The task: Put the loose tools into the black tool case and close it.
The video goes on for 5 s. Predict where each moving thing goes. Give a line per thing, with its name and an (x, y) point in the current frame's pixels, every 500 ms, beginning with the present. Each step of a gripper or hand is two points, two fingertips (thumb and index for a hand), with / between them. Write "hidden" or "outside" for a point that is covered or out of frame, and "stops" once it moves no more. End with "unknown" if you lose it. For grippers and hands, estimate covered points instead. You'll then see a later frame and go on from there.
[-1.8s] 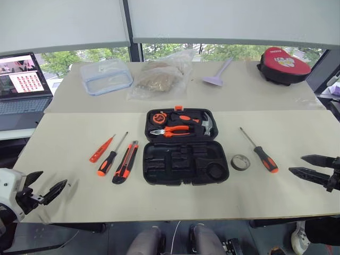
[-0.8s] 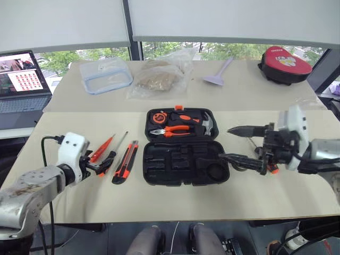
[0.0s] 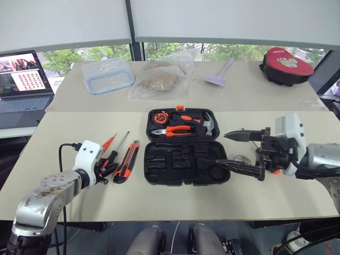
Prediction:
black and orange screwdriver: (110, 158) (145, 143) (171, 140) (180, 144) (180, 145) (177, 143) (176, 143) (176, 143) stops
black and orange screwdriver: (262, 154) (262, 154) (262, 154) (262, 154) (262, 154) (262, 154) (262, 154) (262, 154) (262, 154) (262, 154) (240, 146)
left gripper: (107, 159)/(118, 165) (138, 141)/(140, 149) (163, 137)/(162, 146) (171, 140)/(171, 149) (172, 141)/(171, 149) (174, 138)/(176, 146) (178, 139)/(180, 143) (180, 140)/(179, 149) (175, 135)/(175, 156) (171, 136)/(170, 163) (159, 141)/(159, 168)
right gripper: (224, 136)/(215, 161) (232, 138)/(222, 161) (240, 138)/(228, 160) (245, 139)/(232, 159) (246, 138)/(232, 158) (244, 136)/(230, 157) (244, 137)/(230, 158) (255, 143)/(240, 161) (281, 156)/(261, 165) (280, 158)/(264, 163) (251, 147)/(244, 155)

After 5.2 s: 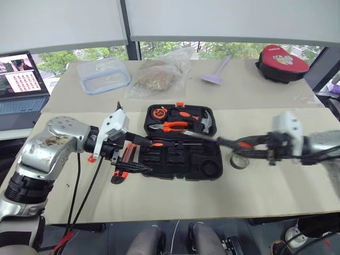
black and orange screwdriver: (226, 141) (199, 148) (198, 149) (196, 150) (194, 151) (194, 151) (197, 151) stops
orange voltage tester pen: (101, 149) (101, 149) (101, 149) (101, 149) (101, 149) (101, 149) (101, 149) (102, 149) (109, 141) (141, 121) (151, 133)
left gripper: (152, 143)/(152, 169) (151, 142)/(152, 169) (152, 141)/(153, 166) (152, 140)/(154, 165) (146, 138)/(149, 162) (116, 143)/(126, 160) (76, 155)/(94, 168) (84, 145)/(99, 156) (105, 136)/(113, 144) (138, 117)/(141, 125) (150, 124)/(151, 134)
right gripper: (237, 140)/(233, 152) (208, 143)/(207, 155) (204, 142)/(202, 154) (194, 137)/(189, 148) (189, 145)/(188, 150) (198, 131)/(196, 145) (203, 130)/(203, 155) (202, 132)/(200, 160) (206, 141)/(201, 170) (220, 151)/(213, 178) (222, 149)/(213, 174)

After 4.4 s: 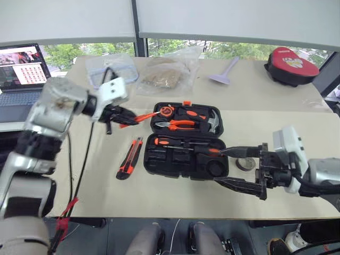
orange voltage tester pen: (139, 119) (149, 131) (160, 143) (168, 152) stops
orange and black utility knife: (126, 163) (126, 163) (126, 163) (126, 163) (126, 163) (126, 163) (126, 163) (127, 160) (127, 156) (142, 129) (171, 155)
left gripper: (136, 115)/(139, 123) (148, 123)/(149, 132) (159, 130)/(160, 141) (166, 135)/(167, 146) (163, 136)/(165, 146) (159, 138)/(162, 146) (138, 129)/(142, 138) (127, 152)/(138, 158) (122, 158)/(134, 162) (136, 127)/(142, 137) (161, 152)/(166, 163)
right gripper: (219, 152)/(214, 179) (221, 149)/(213, 175) (224, 147)/(212, 171) (226, 145)/(213, 168) (226, 144)/(213, 166) (225, 142)/(213, 164) (223, 140)/(212, 161) (213, 146)/(207, 171) (211, 148)/(205, 174) (218, 151)/(211, 176) (225, 154)/(215, 177)

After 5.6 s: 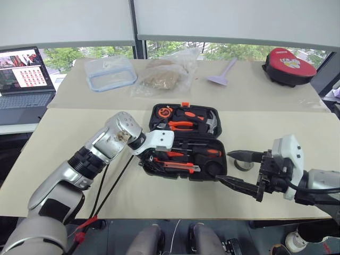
roll of black tape: (241, 162) (241, 162) (241, 162) (241, 162) (241, 162) (241, 162) (242, 162) (244, 165) (217, 161) (215, 167) (214, 168)
left gripper: (163, 161)/(165, 172) (165, 160)/(165, 170) (163, 163)/(162, 167) (168, 165)/(167, 169) (178, 159)/(177, 164) (170, 139)/(170, 155) (163, 139)/(162, 166) (161, 142)/(163, 171) (165, 145)/(167, 174) (165, 145)/(167, 172) (155, 144)/(156, 161)
right gripper: (226, 154)/(215, 177) (227, 152)/(215, 175) (227, 152)/(216, 174) (228, 153)/(216, 175) (233, 154)/(221, 175) (254, 156)/(239, 173) (246, 160)/(234, 174) (239, 164)/(234, 168) (211, 162)/(207, 167) (208, 166)/(203, 175) (217, 158)/(214, 164)

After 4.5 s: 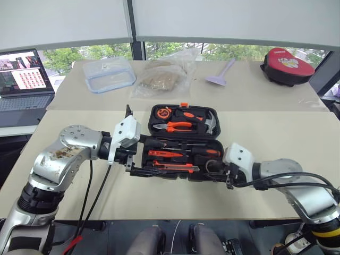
black and orange screwdriver: (173, 143) (173, 143) (173, 143) (174, 147) (176, 161) (177, 164) (175, 165) (175, 165) (176, 159) (177, 152) (177, 150)
black and orange screwdriver: (198, 151) (198, 151) (198, 151) (199, 154) (203, 169) (203, 172) (202, 173) (202, 173) (202, 167) (203, 159) (203, 157)
orange voltage tester pen: (167, 152) (167, 152) (167, 152) (167, 157) (169, 173) (169, 177) (168, 178) (168, 178) (169, 172) (170, 164) (171, 162)
orange and black utility knife: (174, 168) (174, 168) (174, 168) (174, 172) (176, 189) (177, 193) (176, 195) (176, 195) (177, 187) (178, 178) (177, 176)
roll of black tape: (215, 167) (214, 168) (214, 169) (215, 173) (222, 191) (223, 194) (222, 194) (222, 194) (222, 187) (221, 177) (219, 177)
black tool case: (184, 143) (184, 143) (184, 143) (185, 147) (188, 161) (189, 165) (188, 165) (188, 164) (189, 155) (190, 144) (189, 146)
left gripper: (165, 145)/(167, 172) (155, 144)/(156, 161) (145, 143)/(145, 149) (144, 152)/(143, 154) (140, 164)/(141, 168) (127, 138)/(136, 146) (161, 132)/(162, 138) (150, 131)/(150, 135) (150, 125)/(151, 128) (150, 116)/(152, 120) (141, 121)/(146, 126)
right gripper: (208, 166)/(203, 175) (217, 158)/(214, 164) (226, 151)/(225, 154) (226, 155)/(226, 158) (236, 166)/(234, 172) (252, 138)/(240, 148) (219, 135)/(216, 138) (222, 131)/(220, 134) (225, 124)/(222, 127) (228, 115)/(226, 118) (232, 126)/(229, 129)

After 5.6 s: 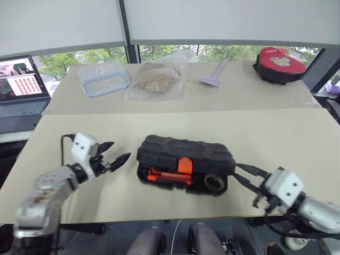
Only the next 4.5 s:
black tool case: (185, 164) (187, 171) (189, 170) (189, 164) (190, 161) stops
left gripper: (114, 142)/(131, 153) (122, 148)/(132, 159) (163, 136)/(164, 139) (176, 144)/(176, 147) (192, 151)/(191, 154) (197, 152)/(196, 156) (198, 152)/(196, 156) (199, 152)/(197, 156) stops
right gripper: (236, 164)/(231, 172) (232, 190)/(229, 197) (216, 200)/(215, 202) (214, 184)/(213, 186) (214, 174)/(213, 177) (211, 175)/(210, 177) (211, 177)/(210, 179) (211, 180)/(210, 182) (212, 186)/(212, 189) (209, 184)/(209, 186)
hand on the left: outside (3, 128)/(9, 116) (5, 125)/(12, 116) (5, 126)/(12, 118) (8, 126)/(15, 119) (9, 126)/(16, 118) (9, 124)/(17, 117) (10, 122)/(17, 117) (5, 117)/(10, 111) (1, 113)/(5, 107)

